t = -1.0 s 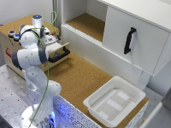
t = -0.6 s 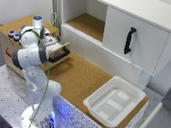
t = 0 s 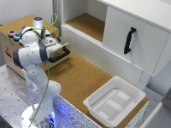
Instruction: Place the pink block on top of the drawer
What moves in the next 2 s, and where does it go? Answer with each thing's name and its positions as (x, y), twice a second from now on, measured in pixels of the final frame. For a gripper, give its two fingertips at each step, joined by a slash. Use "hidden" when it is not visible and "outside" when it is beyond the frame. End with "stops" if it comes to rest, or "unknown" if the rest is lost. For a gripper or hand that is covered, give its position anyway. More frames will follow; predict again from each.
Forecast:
pink block: hidden (43, 44) (45, 35) (49, 29) (51, 27)
gripper: (43, 47)/(39, 48) (44, 42)/(41, 43) (46, 31)/(43, 33) (50, 26)/(47, 28) (52, 24)/(50, 26)

